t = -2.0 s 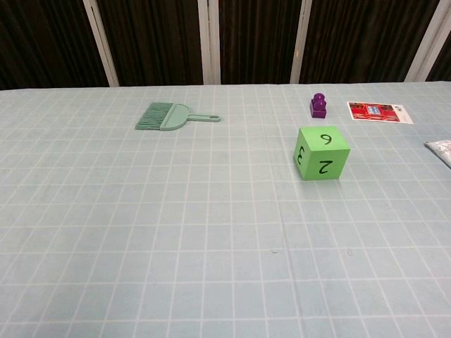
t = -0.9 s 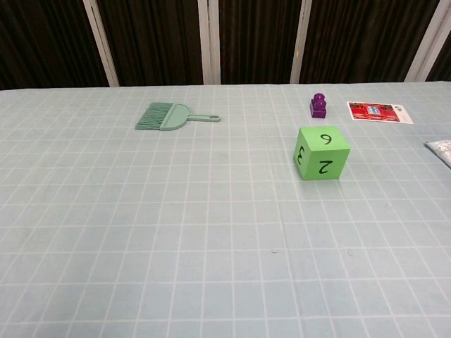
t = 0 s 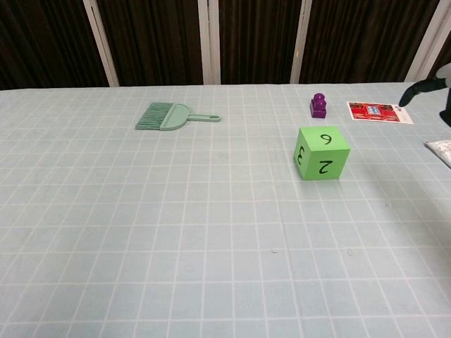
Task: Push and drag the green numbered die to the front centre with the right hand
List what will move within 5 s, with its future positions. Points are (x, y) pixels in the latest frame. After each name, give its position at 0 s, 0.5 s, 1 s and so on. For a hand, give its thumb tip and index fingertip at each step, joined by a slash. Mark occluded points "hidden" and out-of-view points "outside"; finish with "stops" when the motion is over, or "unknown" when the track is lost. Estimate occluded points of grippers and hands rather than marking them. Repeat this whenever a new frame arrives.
green numbered die: (321, 153) (321, 153) (321, 153) (321, 153) (321, 153) (317, 154) (305, 156) (293, 163) (274, 163) (271, 161) (283, 162)
right robot hand: (442, 114)/(402, 105) (385, 129)/(353, 126) (366, 127)/(342, 129) (360, 119)/(340, 122) (360, 125)/(340, 129) (351, 126)/(332, 129) (335, 127)/(313, 128) (318, 134)/(295, 133) (289, 137)/(264, 135) (282, 137)/(256, 135) (289, 130)/(265, 135)

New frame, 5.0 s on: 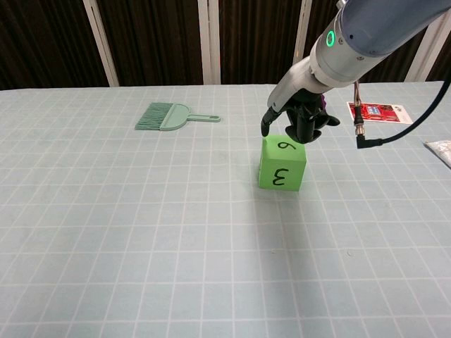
green numbered die: (283, 162) (283, 162) (283, 162) (283, 162) (283, 162) (281, 167) (282, 178) (289, 192) (301, 197) (306, 198) (306, 198)
right robot hand: (289, 130)/(265, 135) (291, 108)/(271, 109) (290, 111)/(273, 114) (288, 119)/(276, 125) (289, 127)/(279, 135) (279, 135)/(268, 141) (275, 148)/(261, 153) (275, 170)/(262, 180) (283, 182)/(271, 197) (281, 157)/(262, 160) (274, 86)/(244, 55)

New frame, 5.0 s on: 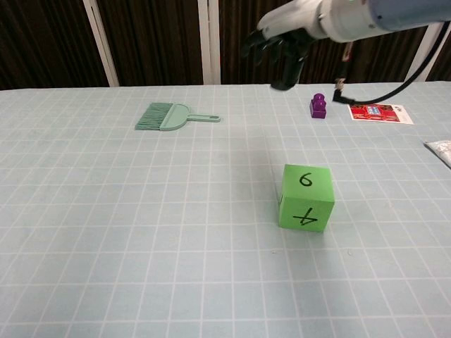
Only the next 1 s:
right robot hand: (274, 86)/(244, 55) (400, 42)/(405, 1) outside

